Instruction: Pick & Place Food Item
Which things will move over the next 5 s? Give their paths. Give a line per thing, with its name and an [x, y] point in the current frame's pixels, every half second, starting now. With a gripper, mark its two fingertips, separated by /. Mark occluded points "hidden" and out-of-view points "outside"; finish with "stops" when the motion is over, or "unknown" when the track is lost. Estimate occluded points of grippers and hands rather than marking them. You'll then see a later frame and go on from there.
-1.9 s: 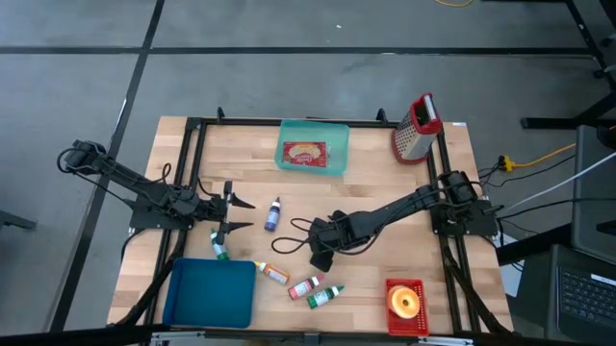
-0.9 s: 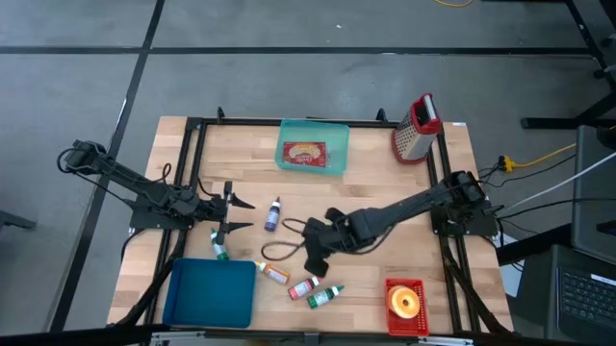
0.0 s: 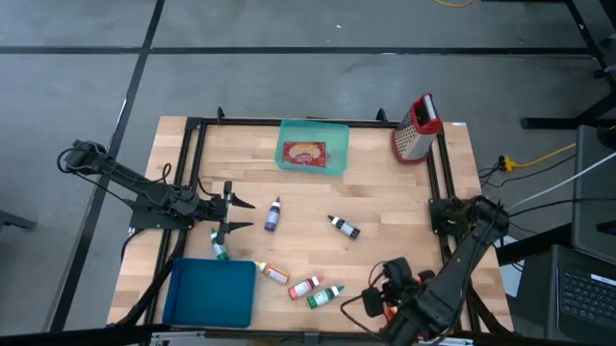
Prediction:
robot's left gripper: [256, 208]/[254, 223] [256, 208]/[254, 223] [256, 208]/[254, 223] [255, 209]/[254, 223] [255, 208]/[254, 223] [256, 207]/[254, 222] [254, 183]/[258, 195] [252, 180]/[258, 190] [243, 176]/[251, 184] [242, 173]/[251, 183] [243, 164]/[252, 174]
robot's right gripper: [387, 286]/[388, 286] [394, 296]/[394, 296] [400, 303]/[401, 303] [399, 299]/[400, 299] [390, 300]/[401, 297] [376, 290]/[388, 285] [339, 236]/[350, 228] [333, 172]/[344, 165] [345, 132]/[357, 127] [347, 125]/[360, 121] [331, 133]/[343, 128]

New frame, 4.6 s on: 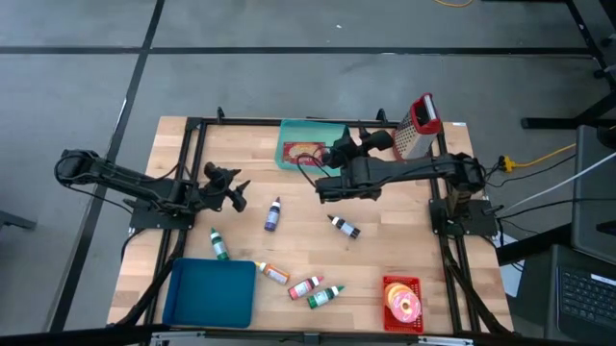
purple bottle: [273, 215] [273, 215] [273, 215] [273, 215] [273, 215] [272, 216] [270, 217] [261, 223] [247, 234] stops
robot's left gripper: [242, 171]/[250, 180] [246, 165]/[254, 176] [246, 165]/[254, 176] [251, 176]/[259, 185] [270, 186]/[278, 194] [273, 195]/[283, 202] [271, 199]/[282, 204] [276, 210]/[279, 212] [267, 207]/[267, 207] [253, 218]/[261, 226] [249, 224]/[258, 234]
robot's right gripper: [347, 126]/[359, 120] [322, 140]/[333, 135] [251, 184]/[257, 171] [271, 208]/[275, 196] [283, 205]/[288, 193] [283, 210]/[286, 198] [282, 229]/[283, 217] [286, 245]/[287, 232] [285, 248]/[285, 236] stops

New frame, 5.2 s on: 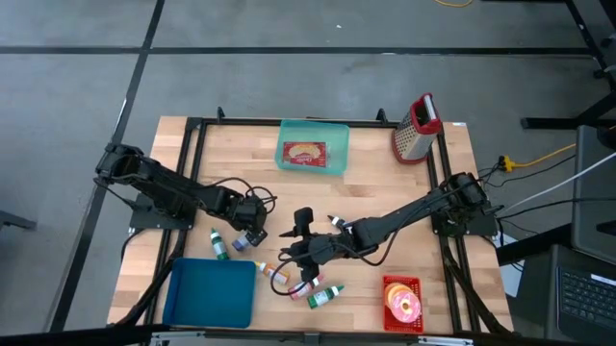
purple bottle: [246, 238] [244, 237] [244, 236] [244, 229] [237, 259] [236, 296] [243, 301] [252, 298] [258, 297] stops
dark teal tray: [210, 292] [210, 292] [210, 292] [210, 292] [210, 292] [210, 292] [214, 292] [219, 291] stops
robot's left gripper: [251, 224]/[259, 234] [252, 223]/[260, 233] [249, 226]/[253, 230] [253, 214]/[257, 218] [247, 241]/[251, 244] [244, 285]/[248, 287] [248, 278]/[253, 280] [253, 274]/[261, 277] [260, 278]/[267, 283] [247, 260]/[256, 266] [226, 230]/[238, 235]

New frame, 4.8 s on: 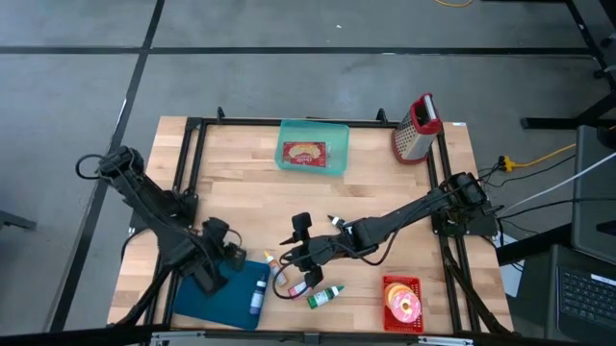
black bottle: [345, 227] [345, 227] [345, 227] [345, 227] [341, 231] hidden [341, 234] [337, 233] [330, 233] [311, 226] [296, 218]
robot's left gripper: [225, 243]/[236, 248] [241, 216]/[251, 221] [253, 207]/[261, 213] [267, 208]/[273, 215] [277, 209]/[282, 216] stops
robot's right gripper: [283, 257]/[281, 243] [281, 245]/[280, 232] [298, 201]/[301, 189] [343, 211]/[347, 201] [350, 230]/[354, 220] [339, 230]/[343, 219] [347, 240]/[352, 231] [345, 243]/[350, 234] [340, 246]/[345, 238] [317, 235]/[320, 230] [299, 226]/[301, 220]

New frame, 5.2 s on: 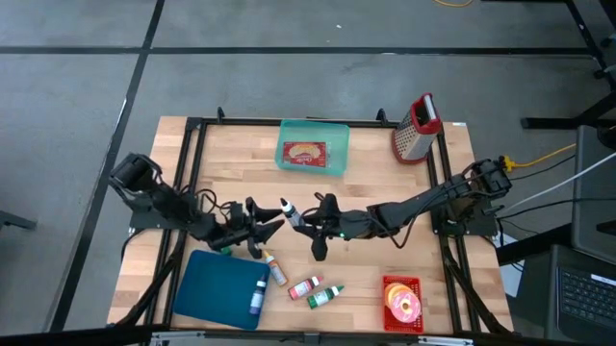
black bottle: [294, 216] [293, 219] [293, 224] [293, 229] [279, 245] [257, 263] [250, 284] [247, 292] [248, 289] stops
robot's left gripper: [283, 211]/[284, 220] [291, 212]/[292, 222] [292, 216]/[293, 226] [293, 221]/[294, 227] [282, 236]/[282, 242] [261, 259]/[262, 263] [247, 286]/[251, 288] [243, 296]/[247, 298] [245, 288]/[249, 290] [249, 284]/[257, 289] [256, 273]/[265, 279]
robot's right gripper: [295, 226]/[297, 220] [294, 229]/[296, 222] [294, 234]/[295, 228] [293, 241]/[295, 227] [302, 244]/[302, 226] [314, 240]/[313, 222] [315, 240]/[313, 221] [313, 234]/[312, 215] stops

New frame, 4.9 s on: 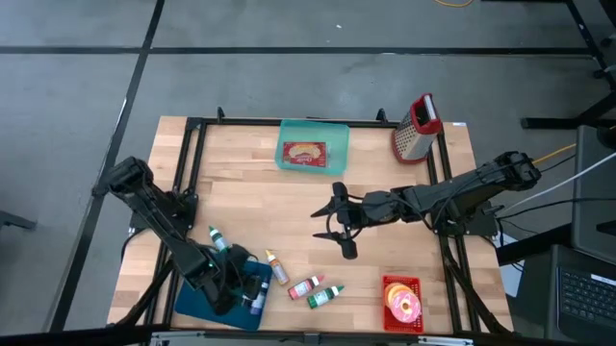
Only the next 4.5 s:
robot's left gripper: [252, 277]/[262, 282] [251, 250]/[260, 257] [222, 238]/[235, 242] [216, 239]/[229, 242] [219, 246]/[231, 247] [219, 241]/[231, 242] [218, 244]/[230, 245] [220, 236]/[231, 237] stops

